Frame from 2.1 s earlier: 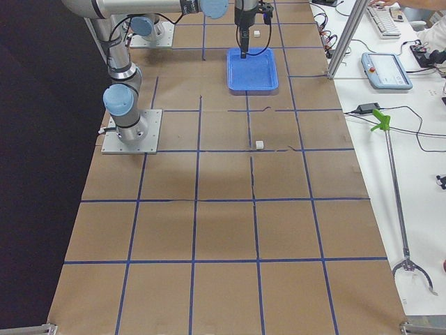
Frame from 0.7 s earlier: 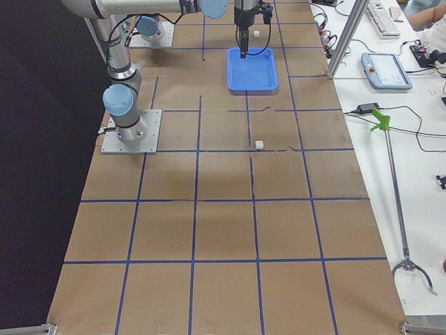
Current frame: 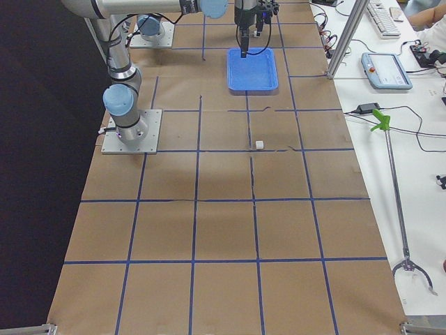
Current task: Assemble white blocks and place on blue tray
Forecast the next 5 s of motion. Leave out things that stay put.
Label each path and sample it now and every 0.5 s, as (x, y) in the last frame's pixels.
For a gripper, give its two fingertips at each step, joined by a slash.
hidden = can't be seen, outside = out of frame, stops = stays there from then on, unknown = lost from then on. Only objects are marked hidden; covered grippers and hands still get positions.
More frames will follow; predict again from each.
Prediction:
white block: (256, 33) (256, 33) (256, 33) hidden hidden hidden hidden (246, 69) stops
robot's left gripper: (257, 29)/(258, 36) (255, 33)/(256, 38) (257, 34)/(256, 37) (257, 46)/(254, 49) (255, 58)/(249, 60) (251, 68)/(246, 68) (250, 70)/(243, 70) (256, 62)/(240, 63) (254, 35)/(238, 36) (246, 9)/(232, 13) outside
robot's right gripper: (243, 44)/(243, 57) (240, 41)/(241, 54) (238, 42)/(247, 54) (239, 59)/(257, 68) (245, 90)/(267, 93) (252, 116)/(274, 117) (255, 133)/(275, 134) (252, 141)/(270, 140) (249, 144)/(267, 143) (250, 144)/(264, 144) (256, 145)/(263, 145)

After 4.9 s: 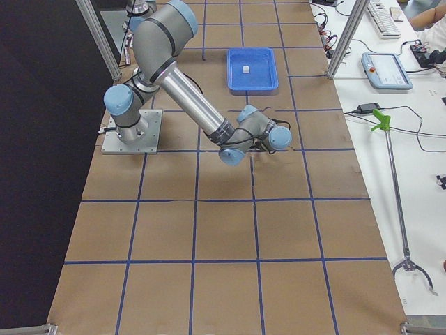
white block: hidden hidden (268, 113) (267, 84) (263, 75) (258, 71) (252, 72) (246, 73) stops
robot's right gripper: (256, 145)/(263, 145) (261, 140)/(268, 139) (264, 111)/(272, 110) (263, 81)/(271, 81) (261, 69)/(268, 69) (252, 71)/(259, 71) (246, 74)/(252, 74) stops

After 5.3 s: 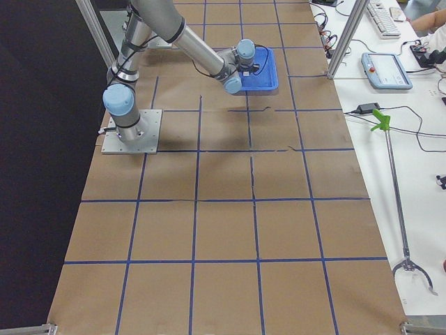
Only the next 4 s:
robot's right gripper: (243, 73)/(249, 73) (243, 73)/(249, 73) (242, 72)/(249, 73) (242, 71)/(252, 72) (246, 70)/(262, 72) (248, 72)/(262, 80) (245, 66)/(253, 79) (238, 49)/(240, 63) (230, 46)/(231, 60)

